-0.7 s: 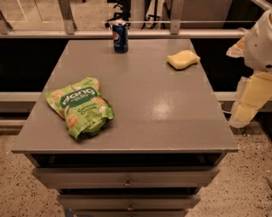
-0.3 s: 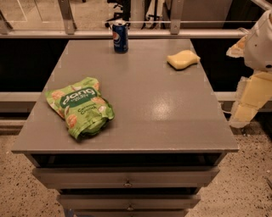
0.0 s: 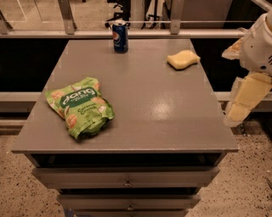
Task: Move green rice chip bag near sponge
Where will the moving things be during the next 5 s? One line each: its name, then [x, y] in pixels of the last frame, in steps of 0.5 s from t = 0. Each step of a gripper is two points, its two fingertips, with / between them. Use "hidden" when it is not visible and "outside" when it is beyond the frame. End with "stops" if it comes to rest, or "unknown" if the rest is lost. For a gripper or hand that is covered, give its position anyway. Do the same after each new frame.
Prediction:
green rice chip bag: [81, 107] [81, 107] [81, 107] [81, 107] [81, 107] [82, 105] [104, 92] [125, 79] [137, 72] [153, 62] [161, 50]
robot gripper: [230, 124]/[224, 56] [165, 118]/[171, 66] [112, 117]/[126, 77] [75, 120]/[92, 88] [65, 125]/[82, 98] [75, 118]/[83, 102] [100, 101]/[105, 91] [123, 87]/[127, 77] [135, 81]/[139, 72] [151, 69]/[154, 61] [160, 57]/[162, 50]

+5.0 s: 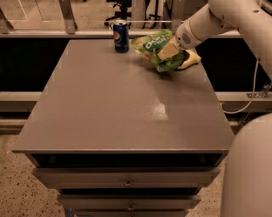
green rice chip bag: [161, 50] [172, 26] [176, 15] [176, 13] [173, 17] [169, 26] [166, 31] [166, 35] [166, 41] [167, 47] [167, 47]
robot gripper: [160, 57]/[162, 50] [172, 35]/[173, 28] [176, 24]/[177, 17] [175, 22]/[176, 15] [172, 27]/[172, 20] [167, 36]/[167, 28] [164, 40]/[164, 33] [164, 43]/[164, 36] [161, 47]/[162, 36] [161, 50]/[163, 35] [170, 44]/[172, 31]

